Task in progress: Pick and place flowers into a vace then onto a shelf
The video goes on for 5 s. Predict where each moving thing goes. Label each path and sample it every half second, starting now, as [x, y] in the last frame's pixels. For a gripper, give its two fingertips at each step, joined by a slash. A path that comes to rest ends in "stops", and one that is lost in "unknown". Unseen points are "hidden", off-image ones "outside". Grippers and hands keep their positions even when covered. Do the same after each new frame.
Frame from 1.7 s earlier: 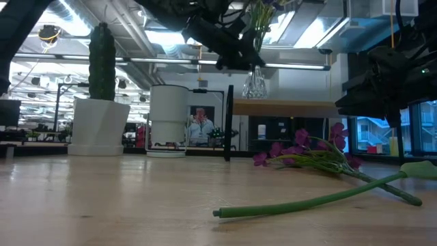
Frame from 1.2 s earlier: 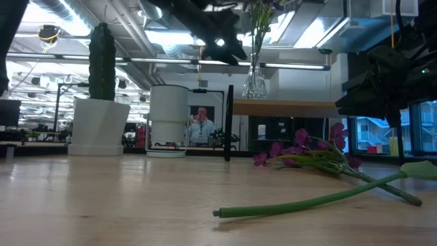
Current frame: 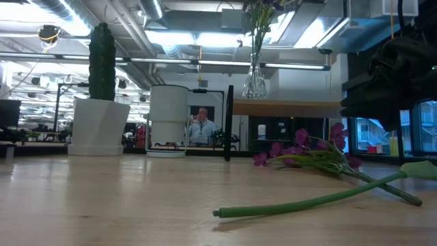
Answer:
purple flower bunch: [328, 162] [328, 162] [328, 162] [328, 162] [328, 162] [328, 162] [328, 162] [328, 162] [327, 162] [326, 162] [312, 155]
robot's left gripper: outside [23, 33]/[23, 33] outside outside outside outside outside outside outside outside outside
robot's right gripper: [341, 105]/[340, 113] [353, 98]/[349, 109] [319, 47]/[318, 57] [284, 67]/[288, 78] [275, 89]/[285, 96] [335, 104]/[351, 109] [325, 107]/[348, 112] [314, 131]/[351, 135] [313, 165]/[349, 164] [309, 180]/[343, 179] [325, 180]/[331, 179]

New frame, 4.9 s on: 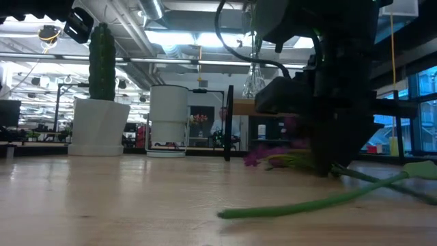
purple flower bunch: [325, 163] [261, 125] hidden hidden hidden hidden hidden hidden hidden hidden hidden
flower with long green stem: [352, 193] [354, 156] [345, 153] [328, 172] [318, 183] stops
robot's left gripper: outside outside outside outside outside outside outside outside outside outside [97, 6]/[96, 6]
robot's right gripper: [321, 180]/[333, 179] [291, 158]/[291, 158] [216, 63]/[216, 63] outside outside outside outside outside outside outside outside

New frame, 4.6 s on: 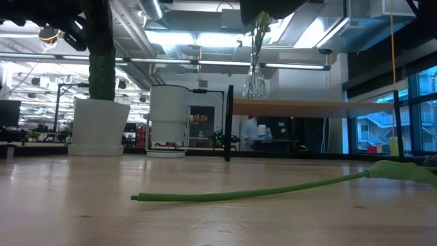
robot's left gripper: [92, 2]/[92, 2] [97, 6]/[97, 6] [97, 6]/[97, 6] [97, 6]/[96, 5] [96, 9]/[95, 9] [95, 11]/[95, 11] [96, 7]/[96, 7] outside outside stops
robot's right gripper: outside outside outside outside outside/[71, 23] [241, 42]/[273, 69] [360, 82]/[411, 84] [348, 139]/[395, 139] [350, 180]/[402, 183] [364, 182]/[420, 182] [374, 212]/[433, 213]

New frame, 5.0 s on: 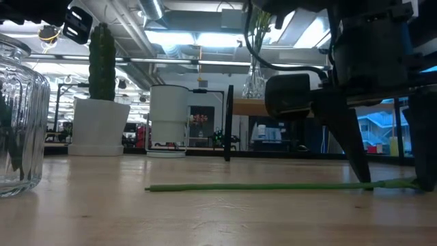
flower with long green stem: [324, 186] [335, 193] [388, 184] [346, 178] [321, 174] hidden hidden hidden hidden hidden hidden
robot's right gripper: [374, 212]/[433, 213] [384, 207]/[414, 206] [365, 201]/[378, 200] [363, 196]/[365, 196] [214, 90]/[214, 90] outside outside outside outside outside outside

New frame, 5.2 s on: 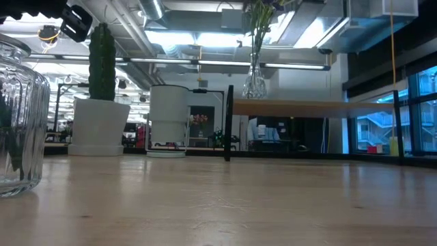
flower with long green stem: hidden hidden [18, 12] [21, 20] [14, 32] [15, 35] [17, 35] [21, 33] [27, 34] stops
robot's right gripper: outside outside outside outside outside outside outside outside outside/[88, 2] outside/[89, 14] outside/[88, 9]

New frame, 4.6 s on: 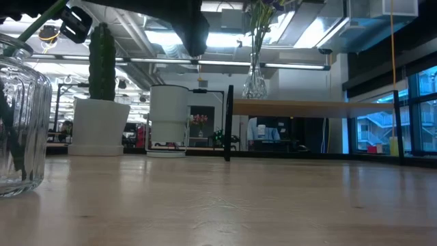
purple flower bunch: [10, 126] [10, 126] [10, 126] [10, 126] [12, 122] [16, 114] [60, 97] [106, 88] [127, 92] stops
flower with long green stem: [27, 34] [27, 34] [27, 34] [27, 34] [28, 35] [30, 37] [71, 44] [107, 54] [114, 60] stops
wide ribbed glass vase: [17, 118] [17, 118] [17, 118] [17, 118] [18, 118] [21, 118] [53, 121] [87, 122] [102, 121] stops
robot's left gripper: outside outside [52, 1]/outside [8, 60]/outside outside outside [61, 114]/[29, 103] [130, 103]/[114, 90] [118, 116]/[90, 100] outside outside
robot's right gripper: outside/[83, 0] outside/[89, 16] outside/[91, 32] [77, 15]/[100, 47] [92, 40]/[114, 69] [104, 57]/[126, 85] [133, 79]/[155, 108] [168, 92]/[196, 130] [176, 98]/[205, 134] [226, 125]/[245, 154] [215, 115]/[237, 148]

